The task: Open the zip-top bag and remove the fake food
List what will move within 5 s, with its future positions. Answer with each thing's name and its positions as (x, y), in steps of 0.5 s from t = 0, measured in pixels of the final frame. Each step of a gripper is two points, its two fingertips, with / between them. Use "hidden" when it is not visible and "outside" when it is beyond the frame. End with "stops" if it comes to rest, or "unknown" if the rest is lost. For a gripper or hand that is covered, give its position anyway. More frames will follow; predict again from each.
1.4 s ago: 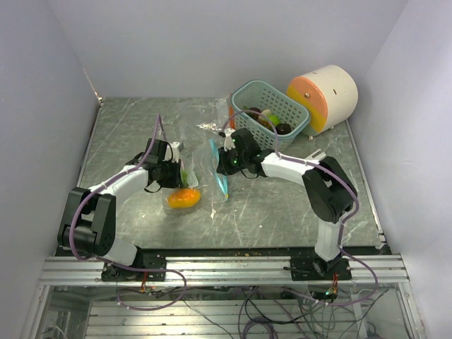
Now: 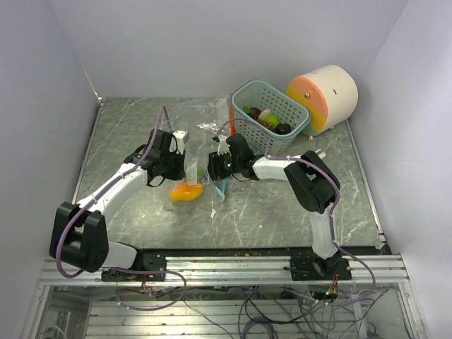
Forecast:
green fake fruit: (198, 172) (200, 175) (201, 177) (203, 179) (210, 158) (227, 134) (253, 121) (270, 123) hidden hidden (270, 122)
robot's left gripper: (185, 175)/(185, 175) (182, 183)/(182, 183) (183, 186)/(183, 186) (183, 185)/(183, 185) (183, 184)/(183, 184) (183, 184)/(183, 184) (184, 184)/(184, 184) stops
robot's right gripper: (203, 178)/(209, 176) (196, 174)/(204, 170) (191, 173)/(197, 170) (194, 174)/(198, 172) (205, 163)/(209, 161) (227, 136)/(232, 135) (275, 109)/(280, 109) (263, 115)/(276, 114) (220, 148)/(222, 147) (219, 165)/(221, 165) (212, 172)/(215, 171)

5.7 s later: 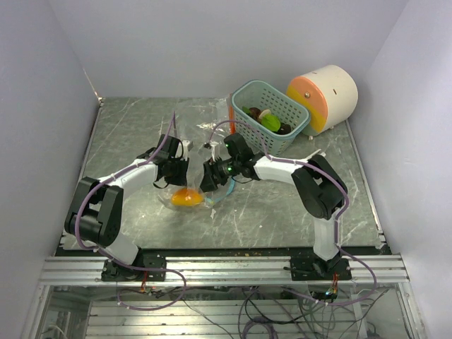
orange fake mango: (186, 198) (184, 197) (182, 198) (180, 198) (208, 182) (229, 164) (248, 154) (251, 158) (251, 158) (249, 157) (250, 163)
robot's right gripper: (198, 192)/(203, 187) (196, 198)/(205, 191) (189, 202)/(198, 192) (190, 202)/(195, 197) (209, 185)/(215, 180) (231, 152)/(238, 147) (256, 123)/(257, 122) (231, 145)/(239, 139) (233, 159)/(250, 148) (235, 160)/(251, 147) (243, 166)/(256, 155)

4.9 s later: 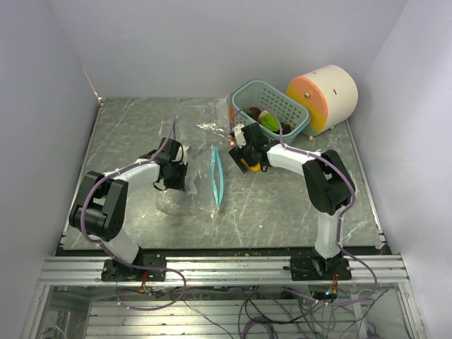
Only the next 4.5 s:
clear zip-top bag with blue zipper: (189, 180) (190, 181) (190, 181) (193, 180) (196, 151) (185, 138) stops
orange fake mango: (250, 162) (249, 165) (258, 111) (266, 119) stops
robot's left gripper: (184, 189)/(184, 189) (184, 190)/(184, 190) (184, 190)/(184, 190) (185, 186)/(185, 186) (191, 151)/(191, 151) (180, 135)/(181, 135) (159, 128)/(180, 127) (148, 150)/(169, 147) (144, 152)/(165, 147) (143, 152)/(163, 147)
robot's right gripper: (242, 166)/(257, 154) (241, 168)/(253, 159) (248, 112)/(264, 107) (259, 115)/(280, 110) (261, 109)/(283, 104) (263, 115)/(285, 109) (264, 114)/(287, 108) (287, 134)/(311, 134) (296, 157)/(320, 162) (290, 165)/(314, 168)

